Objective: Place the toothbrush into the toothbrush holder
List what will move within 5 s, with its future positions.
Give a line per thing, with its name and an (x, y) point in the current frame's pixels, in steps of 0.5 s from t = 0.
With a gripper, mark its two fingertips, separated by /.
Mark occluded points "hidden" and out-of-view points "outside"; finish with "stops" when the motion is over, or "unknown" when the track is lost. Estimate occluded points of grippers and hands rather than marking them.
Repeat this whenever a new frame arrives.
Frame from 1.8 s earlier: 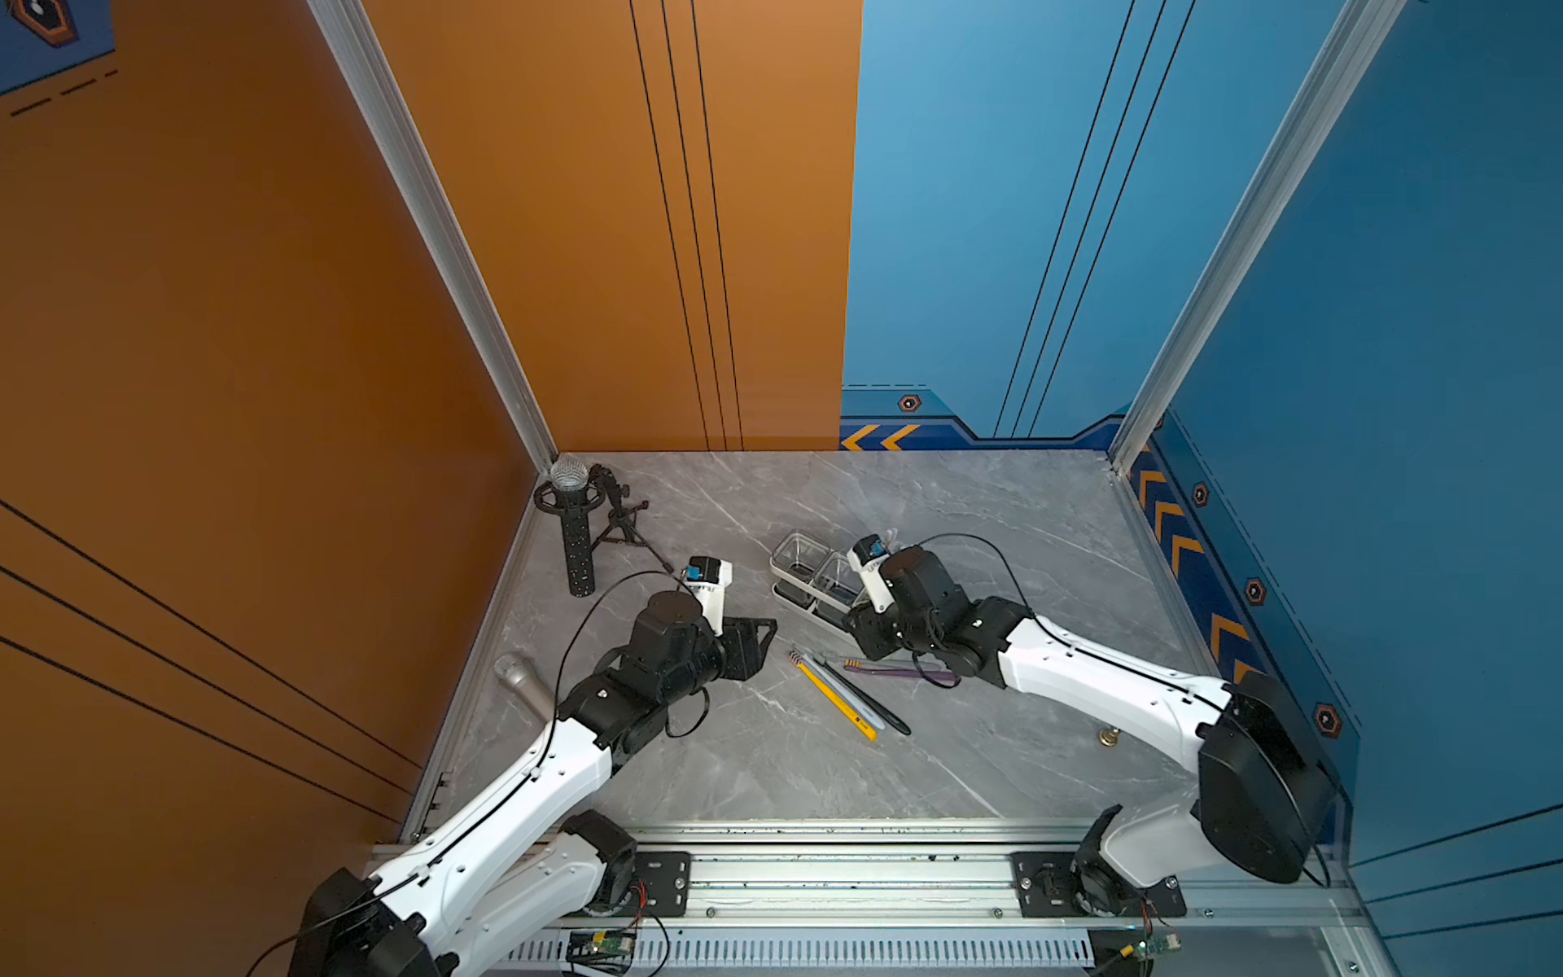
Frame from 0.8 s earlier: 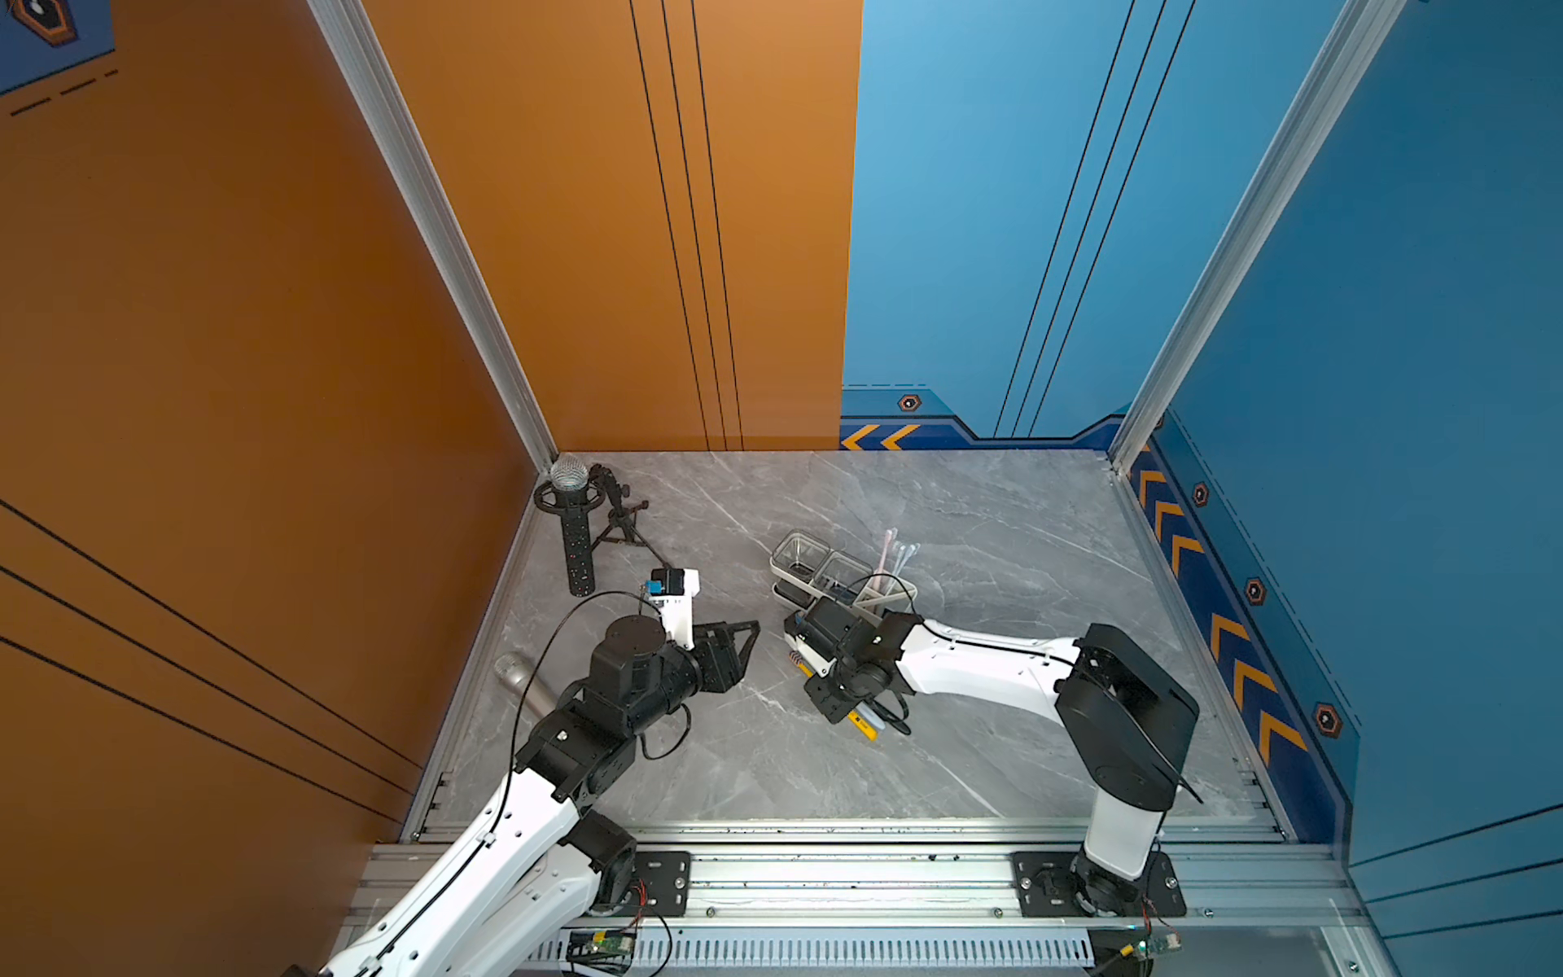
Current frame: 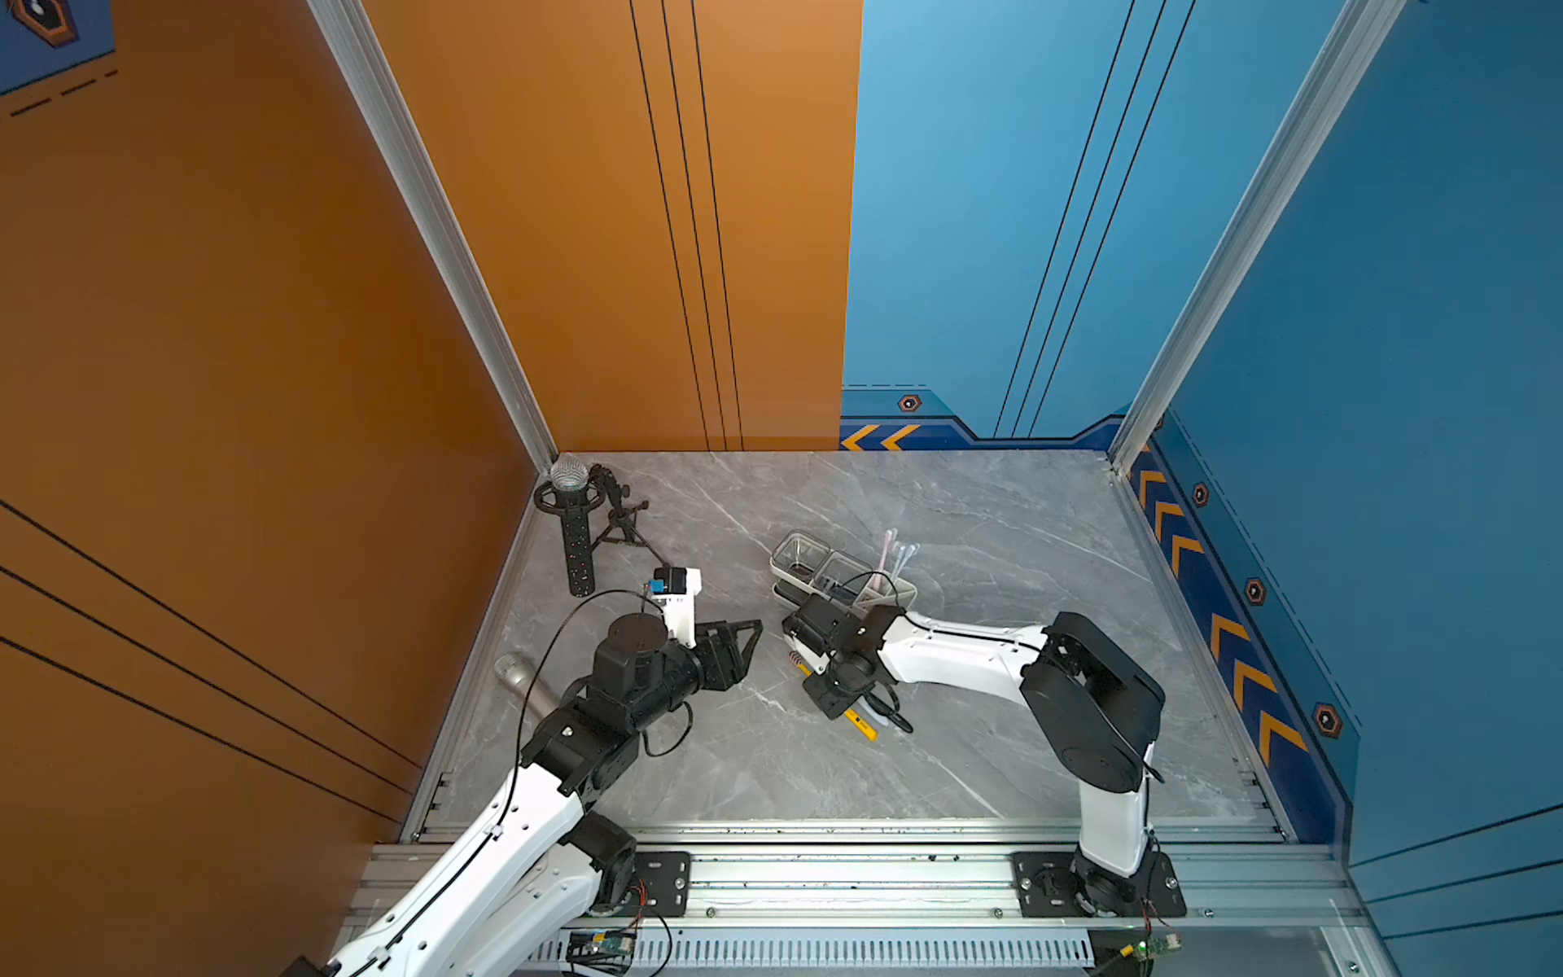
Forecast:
yellow toothbrush: (838, 699) (834, 700) (827, 687) (818, 664) (823, 664) (824, 661) (823, 659) (829, 631) (839, 585) (851, 547) (871, 544)
robot's left gripper: (728, 625)/(760, 626) (714, 629)/(747, 626) (732, 650)/(763, 647) (754, 637)/(782, 635) (781, 616)/(808, 616) (792, 610)/(817, 609) (805, 605)/(812, 605) (810, 602)/(813, 602) (821, 560)/(824, 560) (841, 500)/(845, 501) (870, 494)/(874, 496)
robot's right gripper: (825, 698)/(832, 691) (823, 697)/(827, 693) (816, 675)/(821, 672) (813, 662)/(817, 659) (814, 661)/(819, 658) (816, 653)/(820, 650) (815, 649)/(819, 646) (818, 647)/(823, 644) (872, 626)/(900, 617) (960, 615)/(992, 618) (967, 614)/(999, 618)

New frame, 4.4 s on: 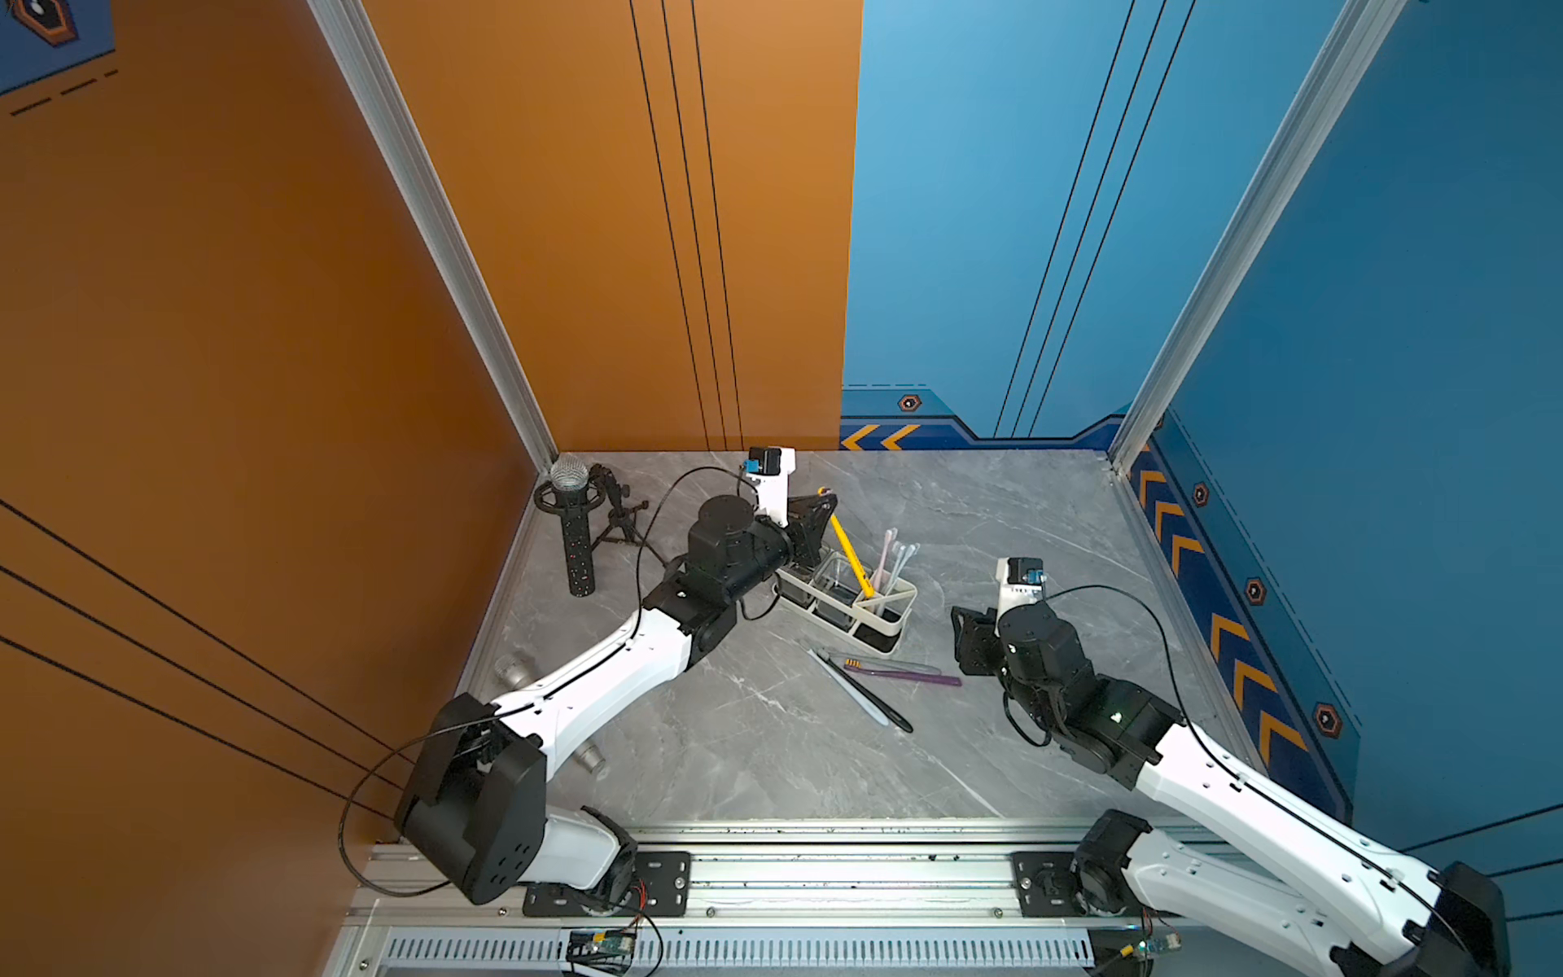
yellow toothbrush: (847, 547) (867, 544) (881, 542) (877, 547) (873, 556) (870, 567) (872, 569) hidden hidden hidden (872, 567)
robot's left gripper: (832, 499)/(836, 500) (869, 497)/(872, 499) (874, 493)/(877, 495) (874, 498)/(878, 500) (874, 508)/(878, 510) (876, 528)/(879, 531) (887, 541)/(890, 544) (885, 542)/(888, 545) (875, 542)/(893, 559) (864, 539)/(887, 561) (797, 556)/(831, 575)
robot's right gripper: (953, 611)/(985, 613) (969, 613)/(1001, 617) (967, 616)/(999, 620) (963, 619)/(994, 623) (956, 621)/(987, 624) (951, 621)/(982, 624) (950, 622)/(980, 625) (945, 622)/(975, 625) (913, 635)/(944, 634) (902, 646)/(933, 642) (844, 696)/(870, 679)

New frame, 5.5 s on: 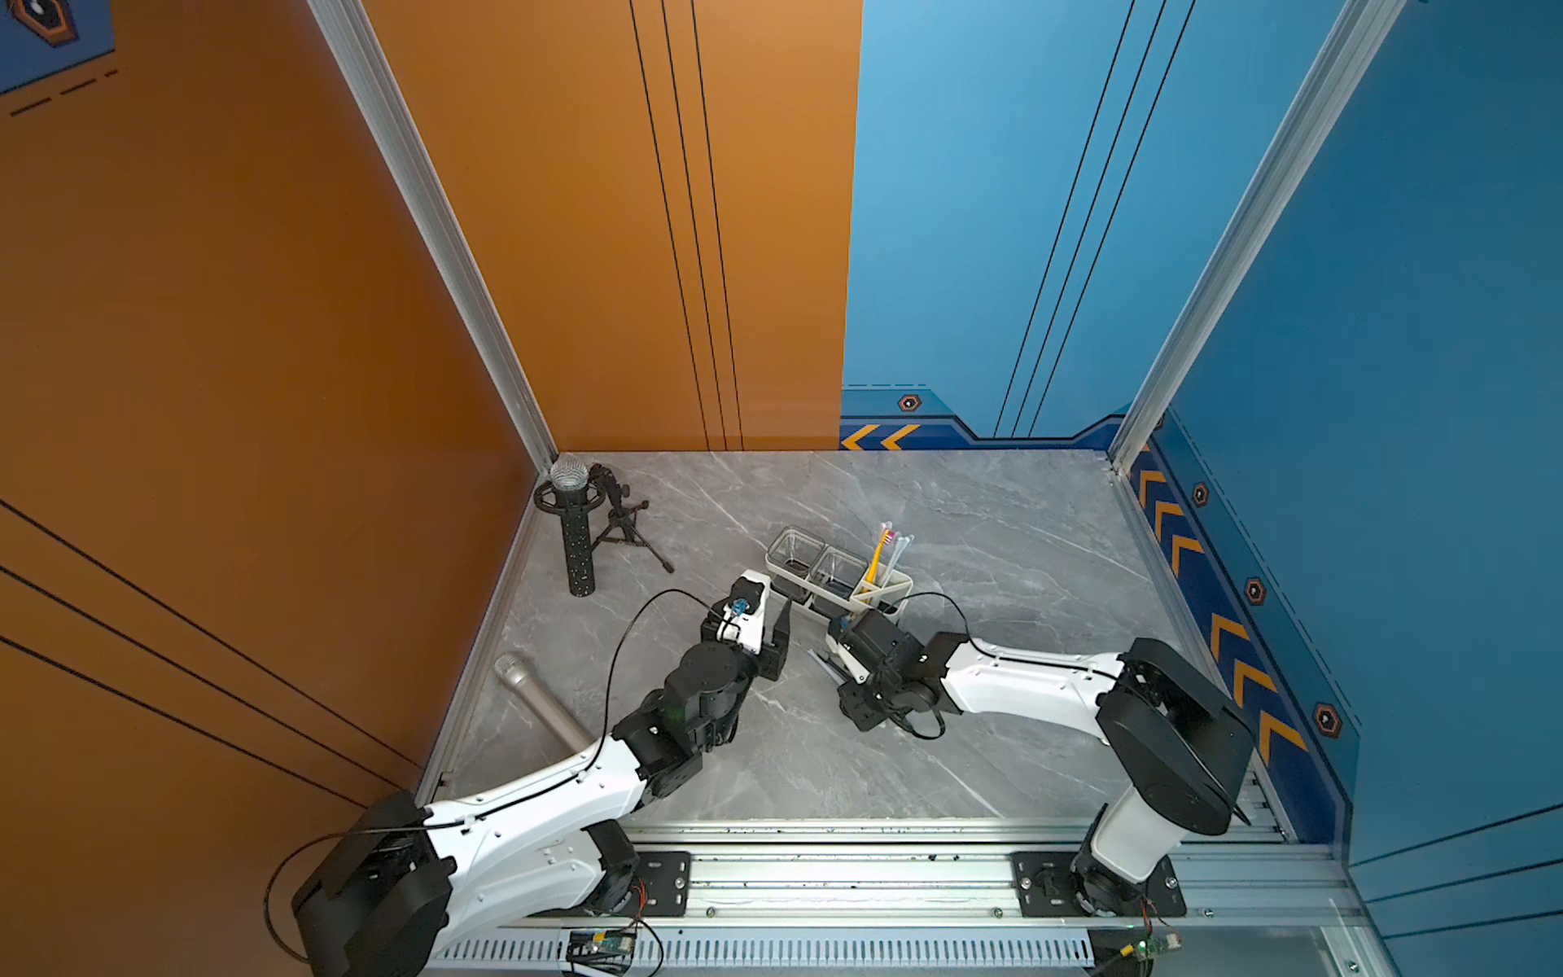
robot's left gripper: (753, 587)/(790, 601) (756, 594)/(793, 607) (748, 604)/(783, 612) (742, 629)/(777, 635) (781, 637)/(817, 642) (797, 628)/(832, 630) (813, 619)/(831, 618) (825, 610)/(832, 609) (827, 604)/(832, 604) (852, 537)/(857, 539) (895, 521)/(901, 524)
robot's right gripper: (843, 710)/(864, 696) (846, 705)/(858, 698) (852, 699)/(857, 696) (852, 699)/(856, 696) (842, 680)/(847, 677) (845, 682)/(850, 679) (846, 680)/(851, 677) (844, 683)/(849, 681) (847, 681)/(872, 667) (933, 648)/(967, 643) (956, 652)/(991, 650)

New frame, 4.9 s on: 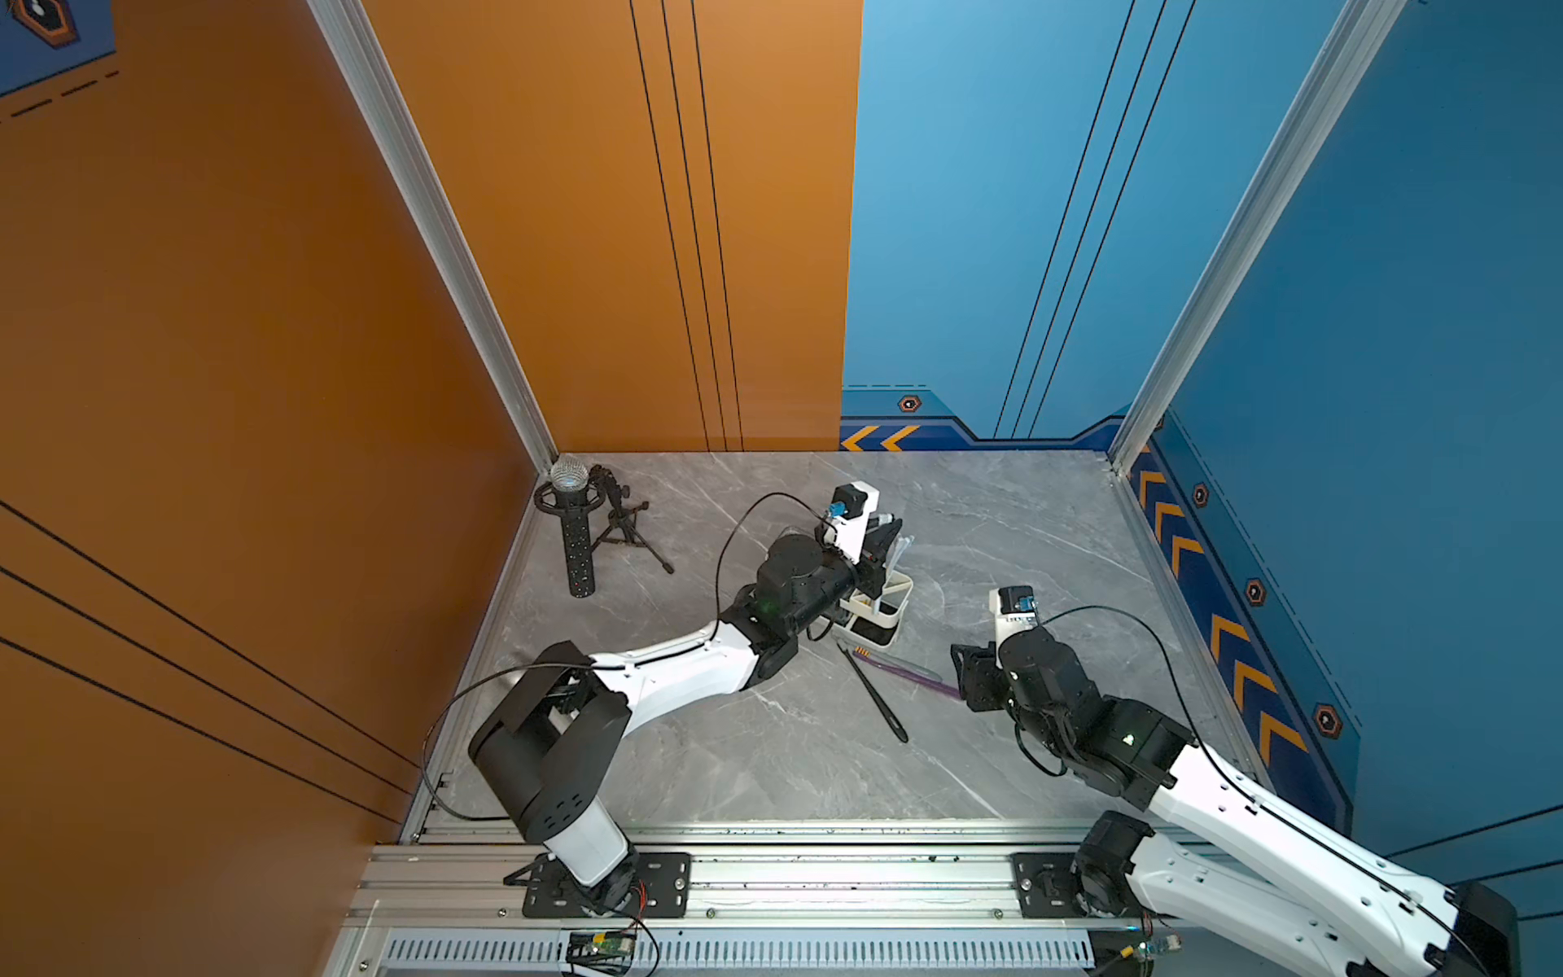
robot's left gripper: (895, 518)/(900, 521) (895, 511)/(900, 515) (894, 483)/(899, 487) (892, 494)/(897, 498) (883, 522)/(888, 526) (871, 535)/(876, 538) (869, 534)/(875, 538) (863, 533)/(886, 547) (842, 528)/(878, 547) (809, 558)/(842, 572) (769, 607)/(801, 615)
robot's right gripper: (953, 649)/(988, 647) (962, 654)/(997, 654) (959, 658)/(992, 658) (957, 660)/(990, 660) (956, 659)/(989, 660) (944, 665)/(975, 666) (941, 662)/(972, 662) (936, 667)/(966, 667) (902, 677)/(931, 673) (865, 696)/(890, 686) (867, 709)/(883, 701)

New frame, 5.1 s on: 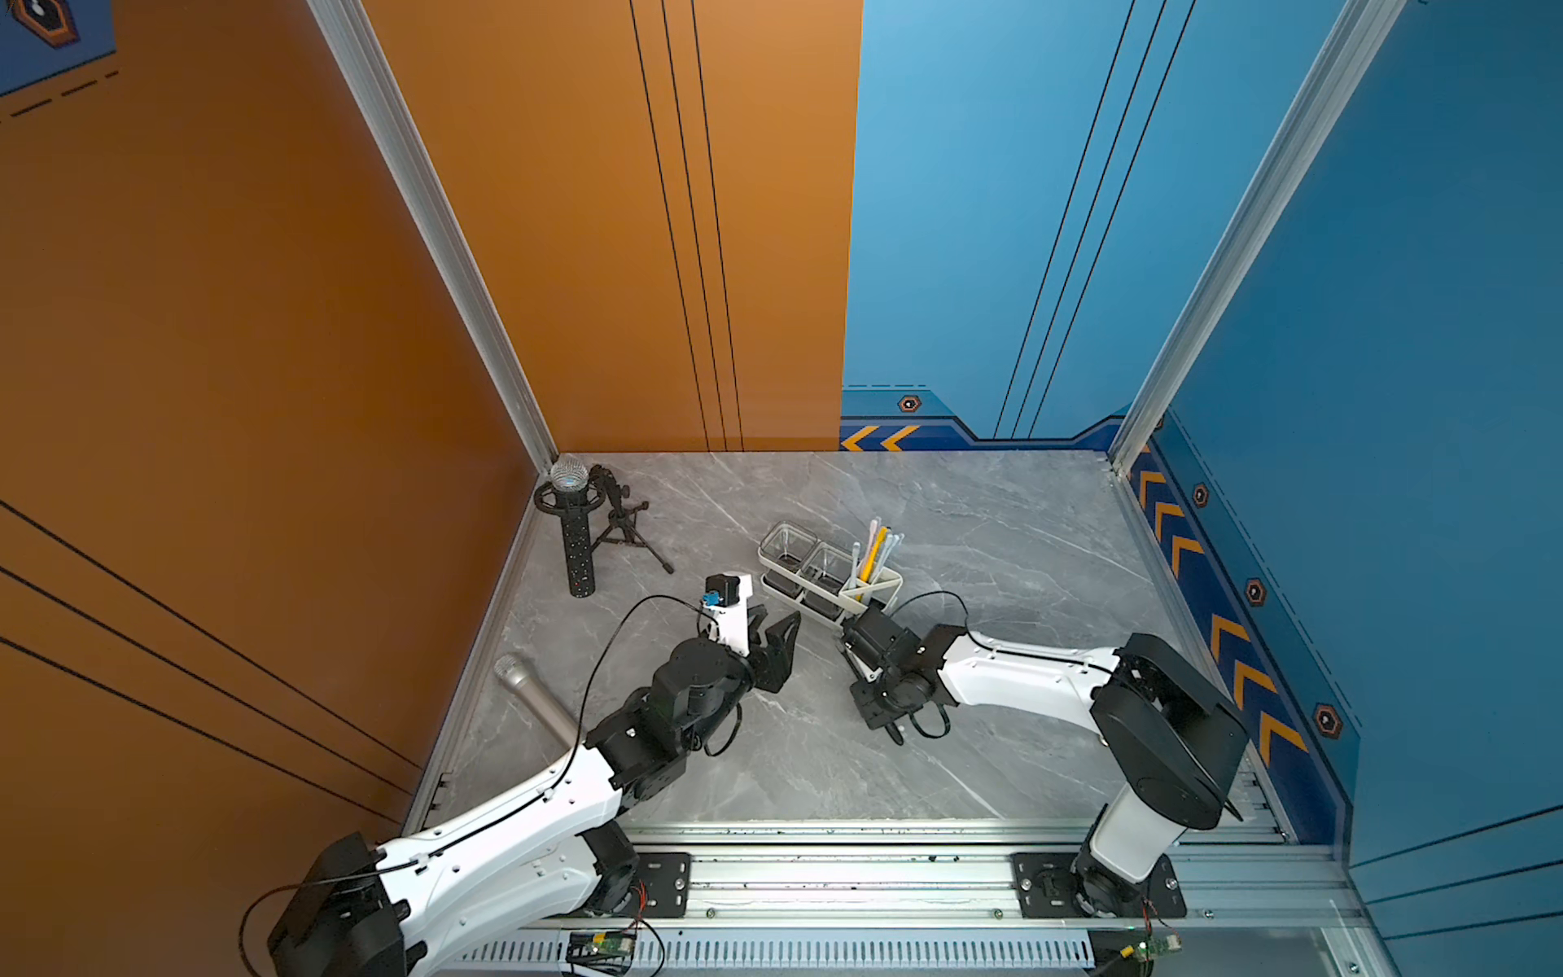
black toothbrush: (872, 696) (862, 699) (864, 685) (866, 671) (866, 665) (865, 666) (864, 667) (857, 664) (874, 594) hidden hidden
robot's left gripper: (766, 609)/(799, 616) (759, 625)/(794, 631) (776, 630)/(809, 631) (824, 610)/(852, 612) (842, 612)/(867, 613) (850, 605)/(869, 605) (864, 601)/(868, 601) (864, 597)/(868, 597) (900, 540)/(905, 544) (939, 525)/(944, 529) (936, 516)/(941, 520)
robot's right gripper: (866, 708)/(879, 702) (862, 706)/(867, 704) (859, 680)/(864, 678) (863, 667)/(868, 666) (868, 662)/(873, 660) (867, 664)/(871, 662) (863, 670)/(867, 668) (871, 667)/(894, 659) (950, 630)/(979, 630) stops

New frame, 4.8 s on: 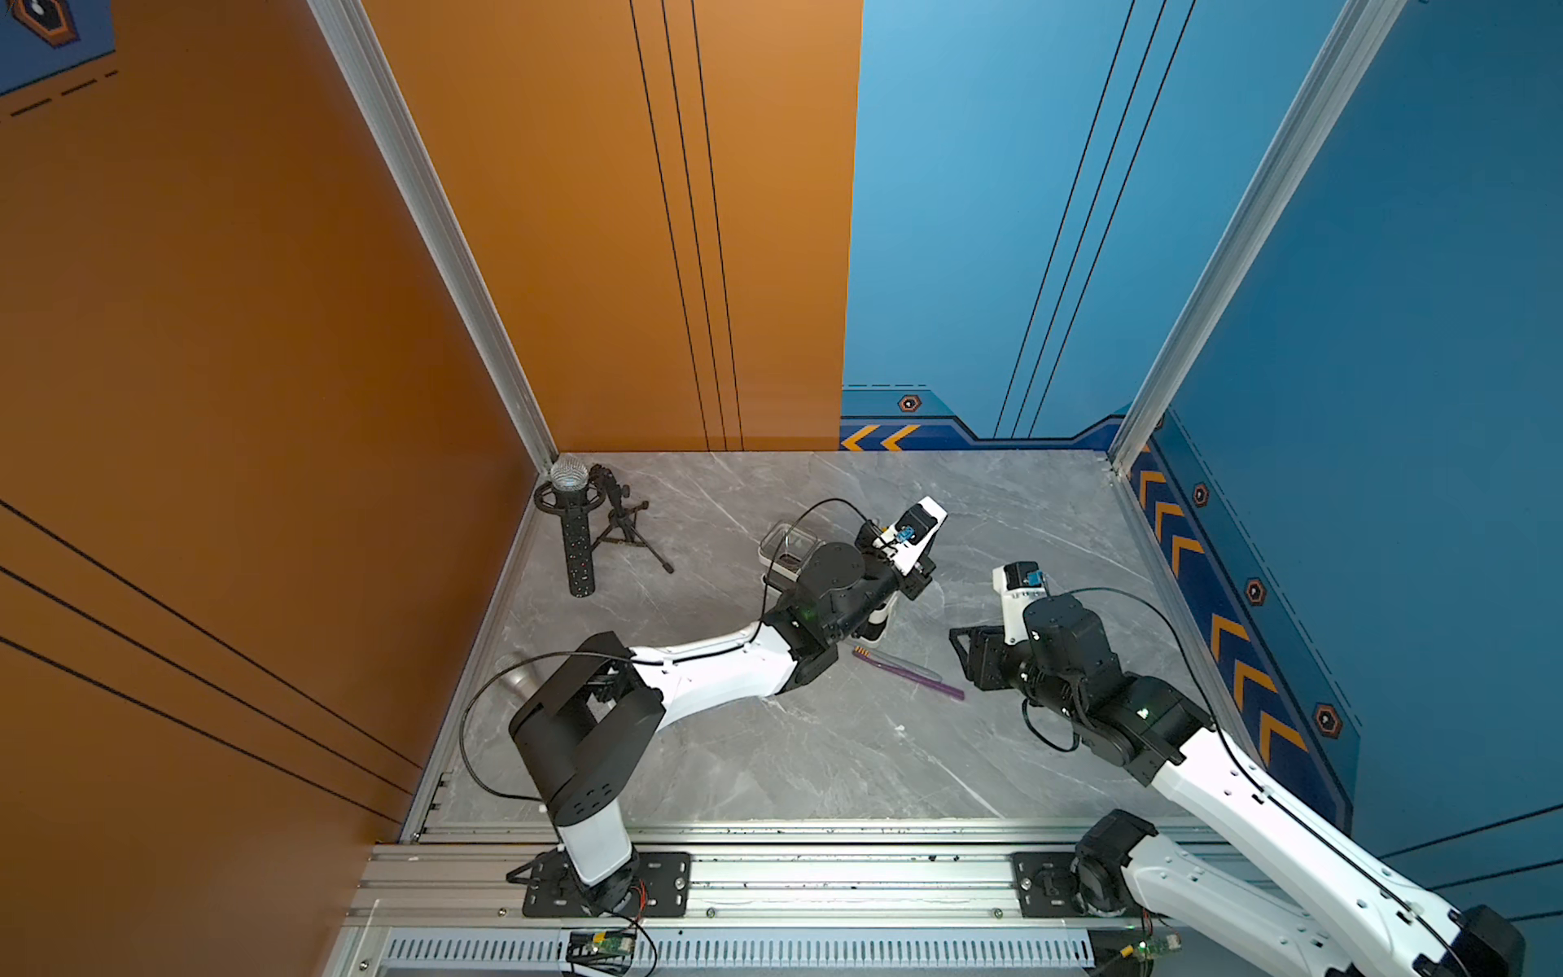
robot's left gripper: (939, 511)/(944, 515) (932, 518)/(937, 523) (913, 528)/(918, 531) (899, 530)/(904, 533) (898, 535)/(905, 538) (891, 531)/(915, 547) (886, 520)/(916, 539) (856, 541)/(891, 559) (834, 586)/(866, 602) (809, 618)/(841, 635) (810, 623)/(841, 639)
robot's right gripper: (952, 634)/(982, 633) (951, 636)/(980, 635) (951, 638)/(981, 637) (947, 641)/(977, 640) (946, 642)/(976, 641) (933, 665)/(964, 665) (931, 678)/(958, 676) (918, 689)/(940, 685) (907, 696)/(931, 688) (910, 676)/(935, 669) (903, 692)/(924, 684)

